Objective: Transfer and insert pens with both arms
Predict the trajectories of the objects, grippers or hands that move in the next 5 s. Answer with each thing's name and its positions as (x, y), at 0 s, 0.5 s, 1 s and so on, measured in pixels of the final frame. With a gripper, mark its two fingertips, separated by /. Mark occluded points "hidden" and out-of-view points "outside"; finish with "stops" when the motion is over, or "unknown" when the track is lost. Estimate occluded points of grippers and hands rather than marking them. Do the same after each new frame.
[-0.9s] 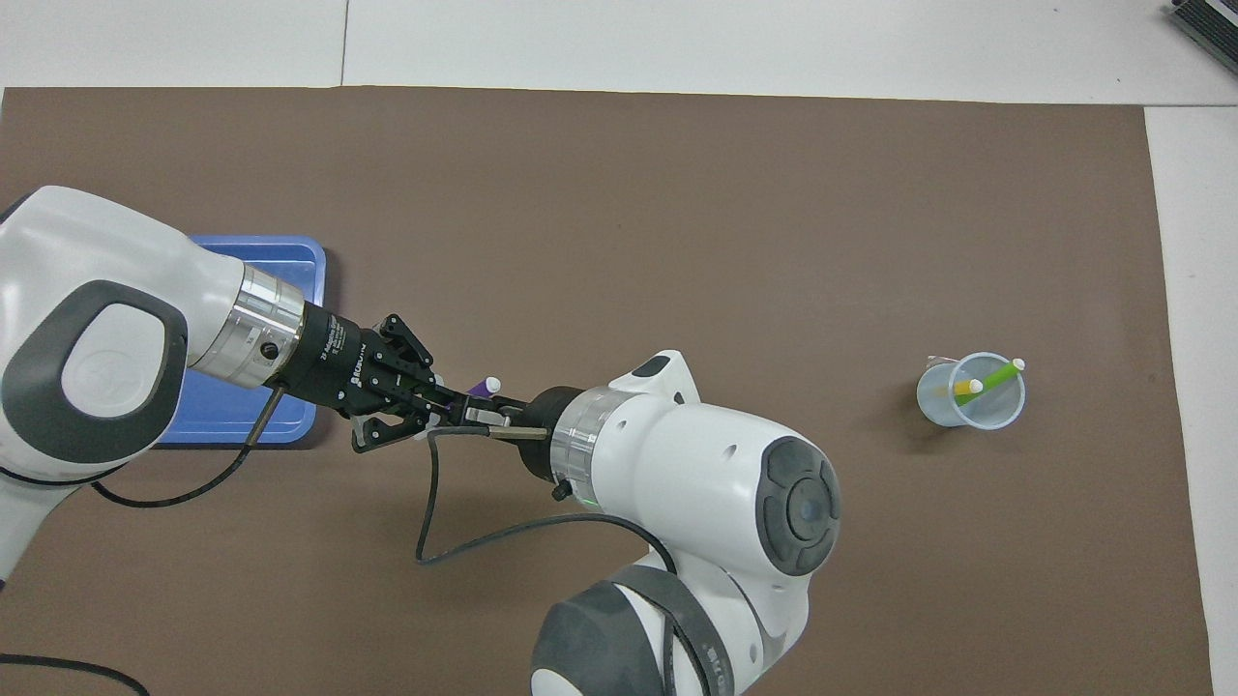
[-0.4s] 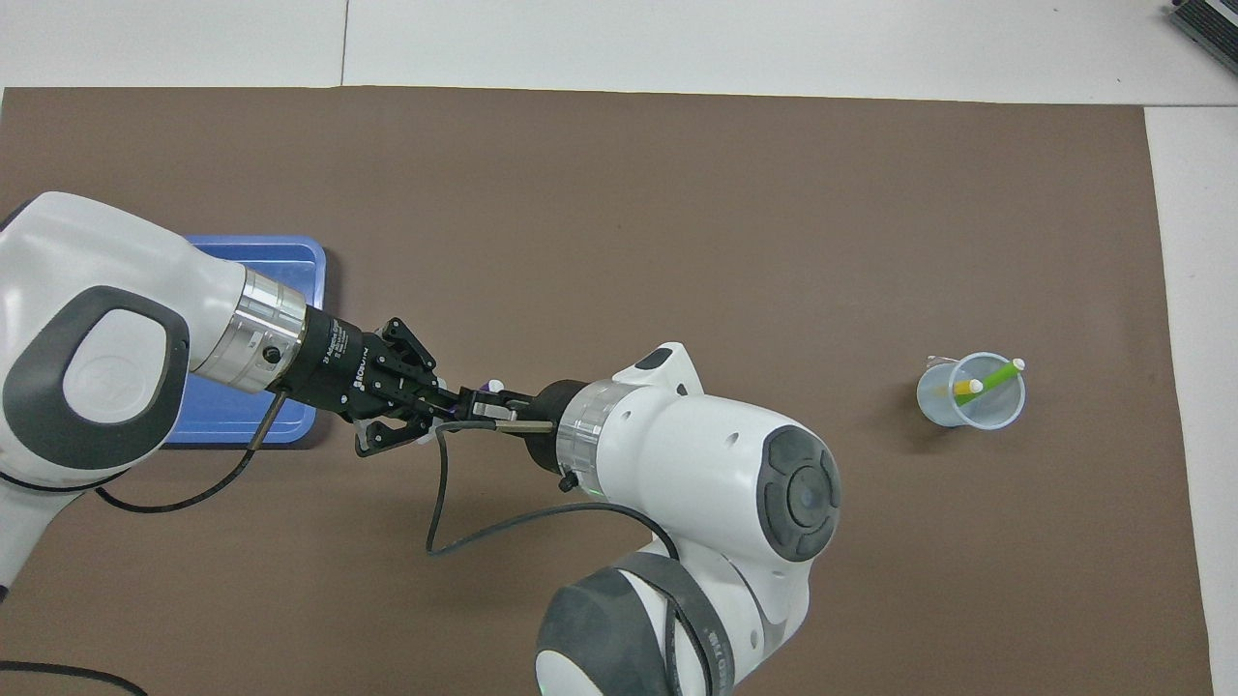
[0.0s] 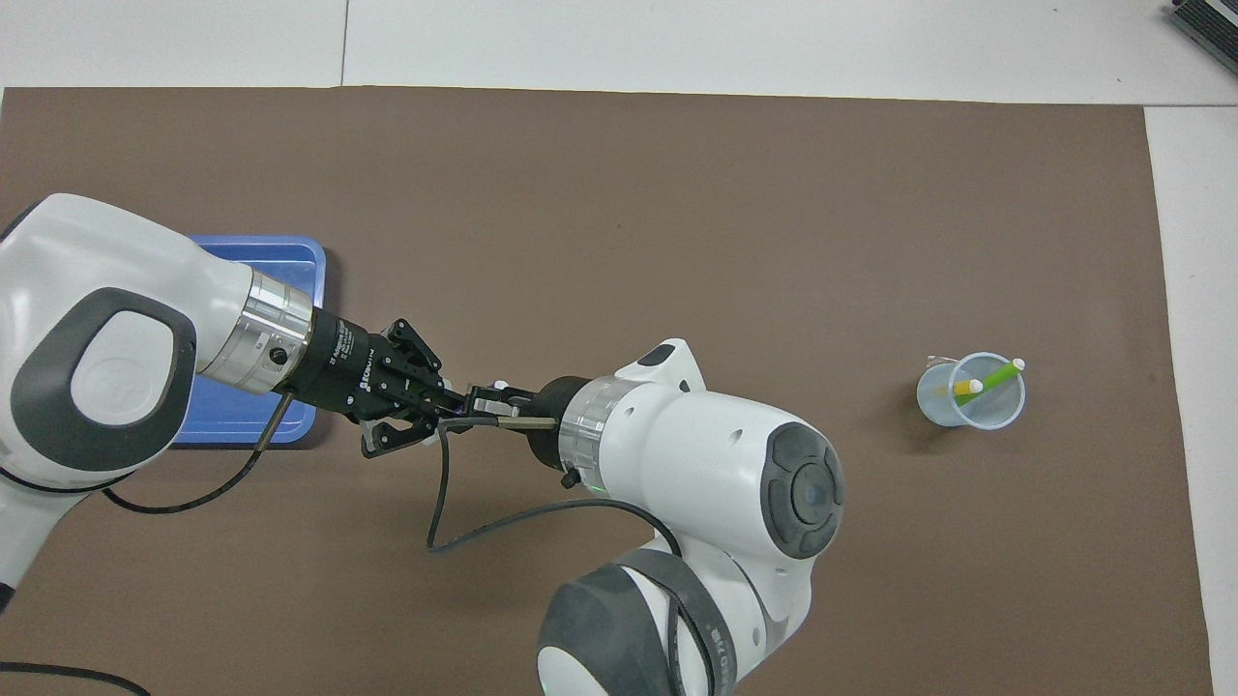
purple pen: (489, 402) (491, 402) (503, 407) (640, 383) (853, 367) (988, 353) (986, 363) (979, 370) (969, 378) (965, 392) (965, 394)
robot's left gripper: (464, 405)/(463, 420) (469, 405)/(468, 420) (468, 378)/(465, 441) (438, 357)/(428, 441) (361, 385)/(327, 466) (260, 412)/(196, 467) (190, 375)/(108, 412) (157, 346)/(68, 377) (139, 331)/(40, 348) (101, 325)/outside (128, 314)/(25, 317)
robot's right gripper: (504, 402)/(470, 396) (491, 398)/(476, 395) (510, 398)/(496, 396) (650, 366)/(635, 367) (874, 340)/(860, 347) (995, 329)/(985, 340) (1003, 357)/(992, 367) (994, 345)/(983, 355) (1005, 329)/(969, 362) (1035, 326)/(974, 380) (1033, 327)/(971, 382)

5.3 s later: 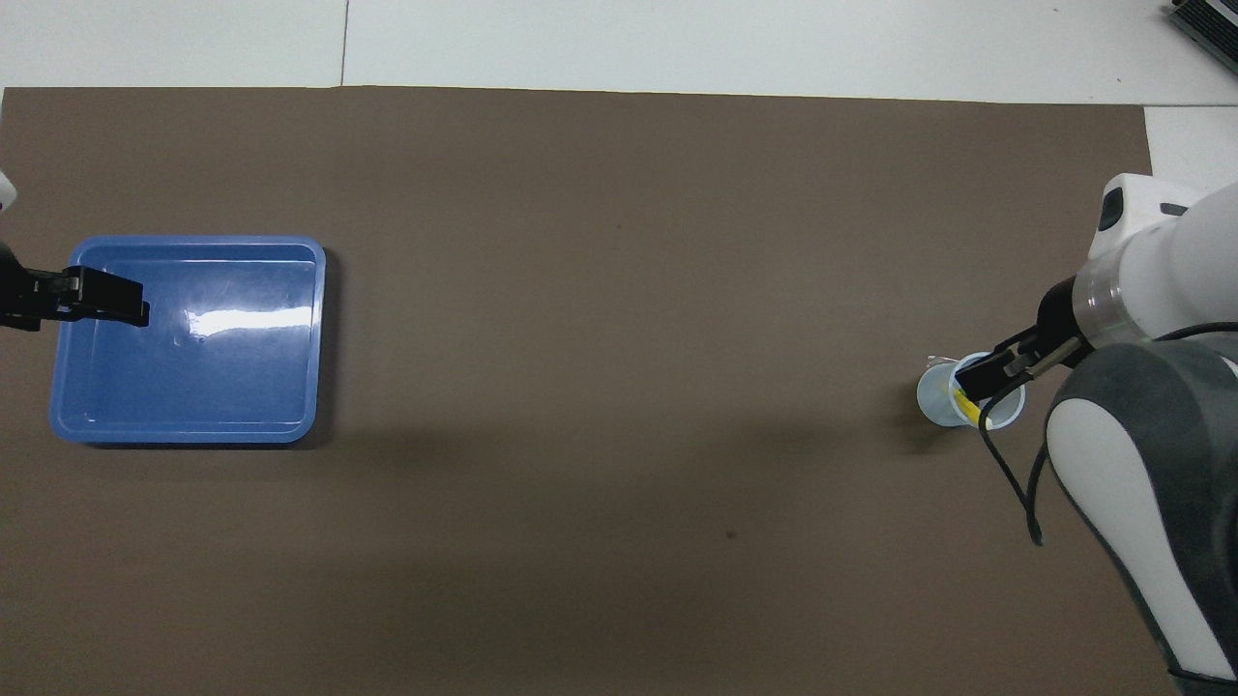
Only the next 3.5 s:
robot's right gripper: (1043, 331)/(967, 378) (1029, 309)/(947, 343) (1031, 312)/(949, 346) (1035, 319)/(945, 341) (1048, 316)/(957, 337) (1067, 309)/(974, 328) (1104, 299)/(1008, 313) (1129, 303)/(1030, 307)

